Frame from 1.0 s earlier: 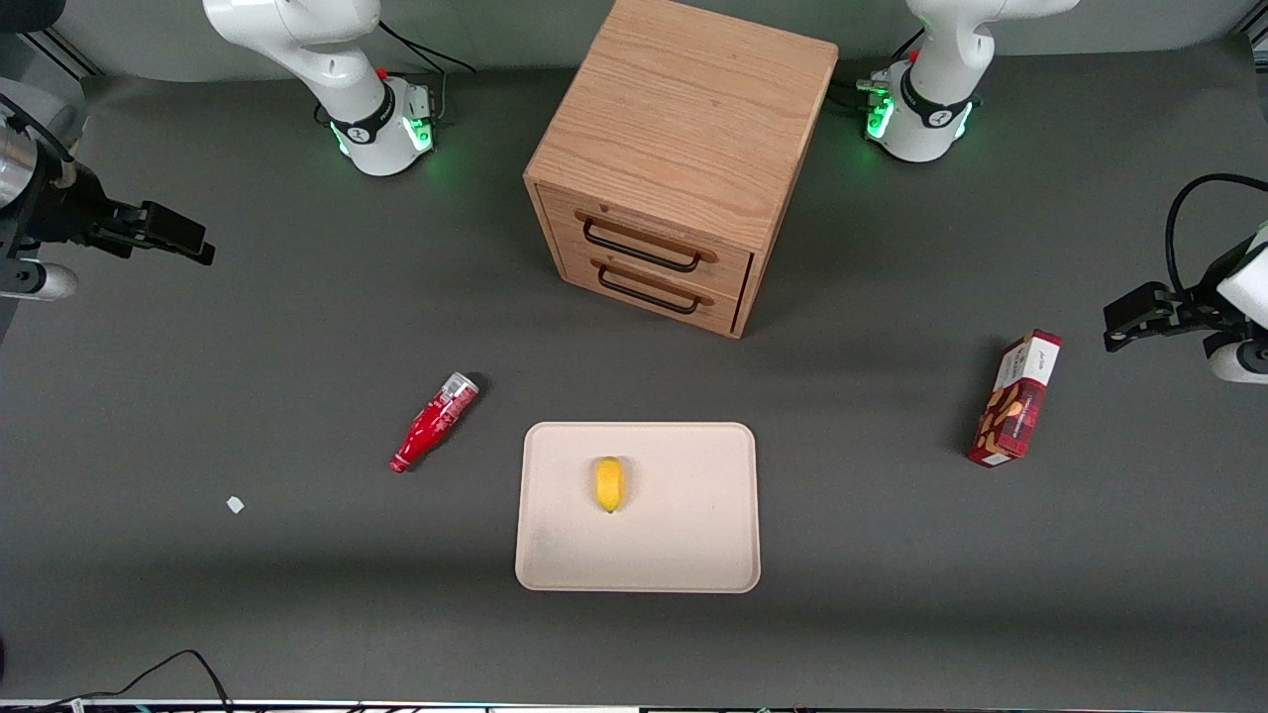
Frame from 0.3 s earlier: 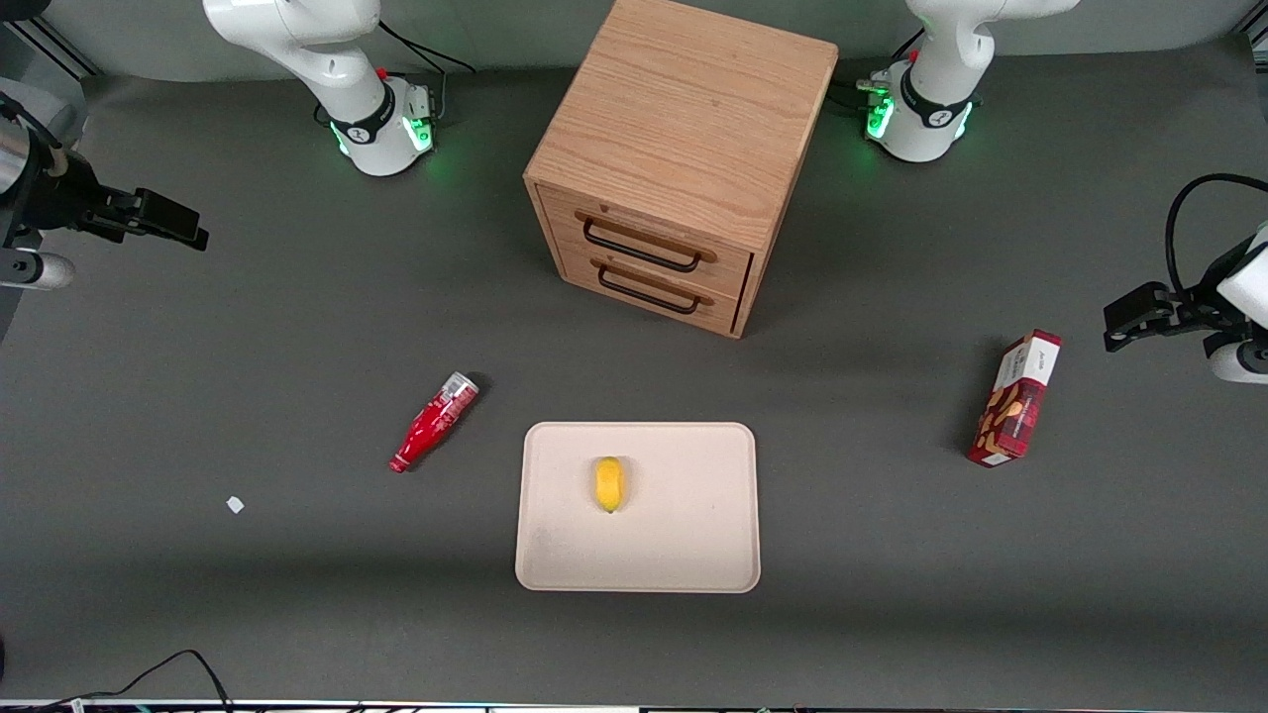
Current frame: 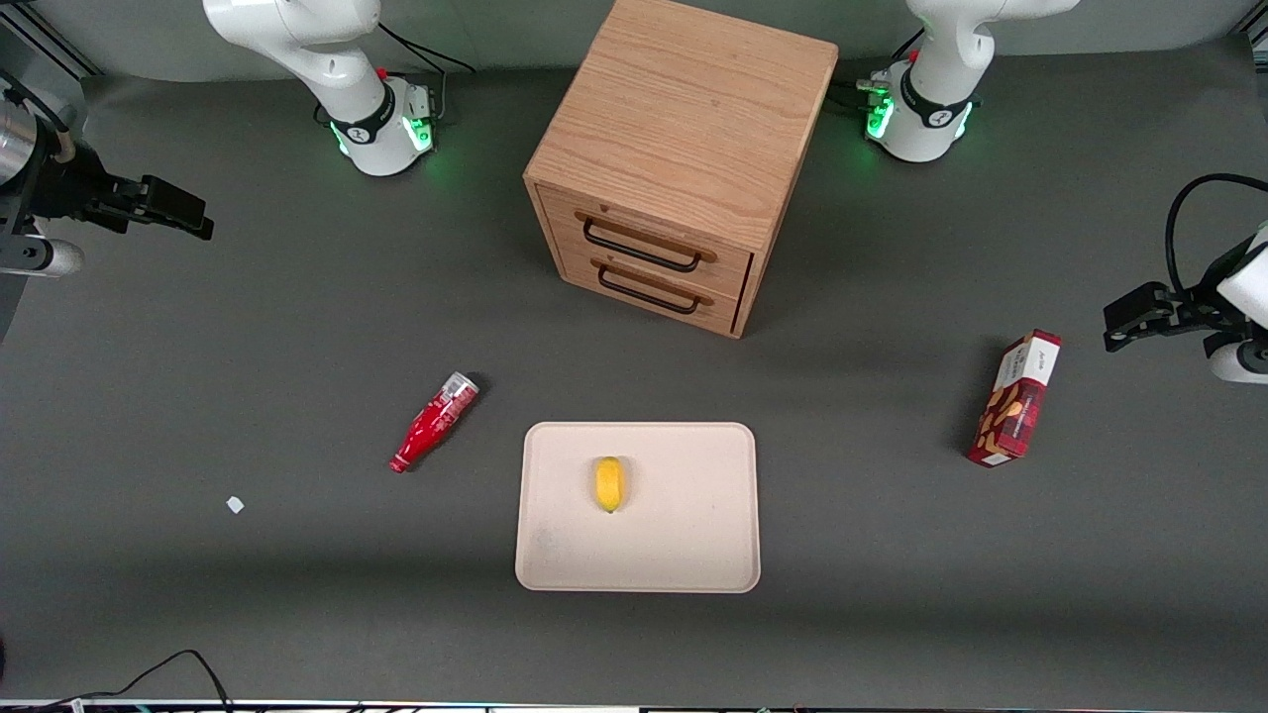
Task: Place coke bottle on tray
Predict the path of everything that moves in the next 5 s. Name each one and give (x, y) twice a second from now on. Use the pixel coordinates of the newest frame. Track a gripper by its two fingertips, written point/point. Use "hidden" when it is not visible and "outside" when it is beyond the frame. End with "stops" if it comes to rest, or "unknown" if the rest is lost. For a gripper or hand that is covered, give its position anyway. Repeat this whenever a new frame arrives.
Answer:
red coke bottle: (436, 420) (436, 420) (436, 420) (436, 420) (436, 420) (435, 420) (425, 412) (408, 397) (449, 420) (523, 465) (546, 481)
gripper: (132, 226)/(209, 232) (226, 249)/(289, 274) (365, 338)/(411, 368) (402, 382)/(442, 410) (416, 400)/(453, 426) (427, 412)/(451, 426) (392, 408)/(422, 420) (345, 384)/(386, 389) (478, 440)/(513, 441) (532, 468)/(562, 469) (538, 481)/(567, 482)

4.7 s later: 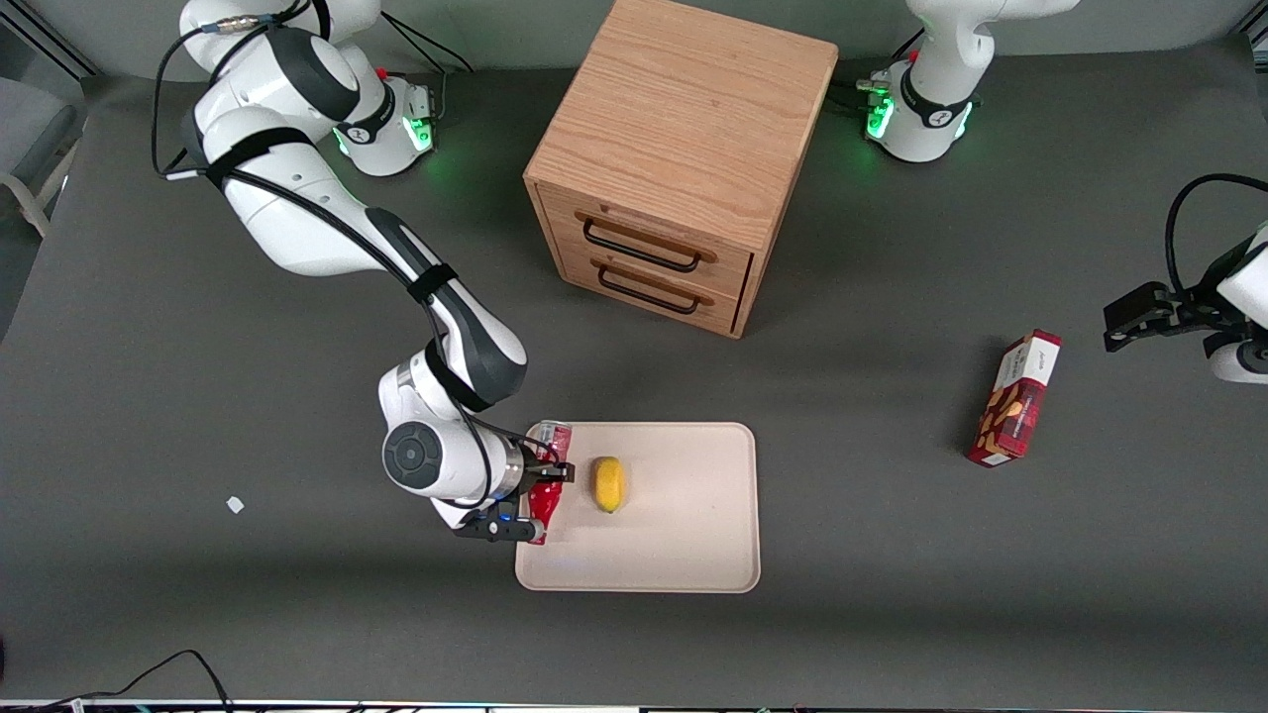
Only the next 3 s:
gripper: (537, 474)/(567, 476) (538, 481)/(567, 482) (521, 482)/(571, 484) (519, 486)/(570, 488) (487, 467)/(547, 467) (284, 359)/(364, 360) (126, 239)/(205, 245)

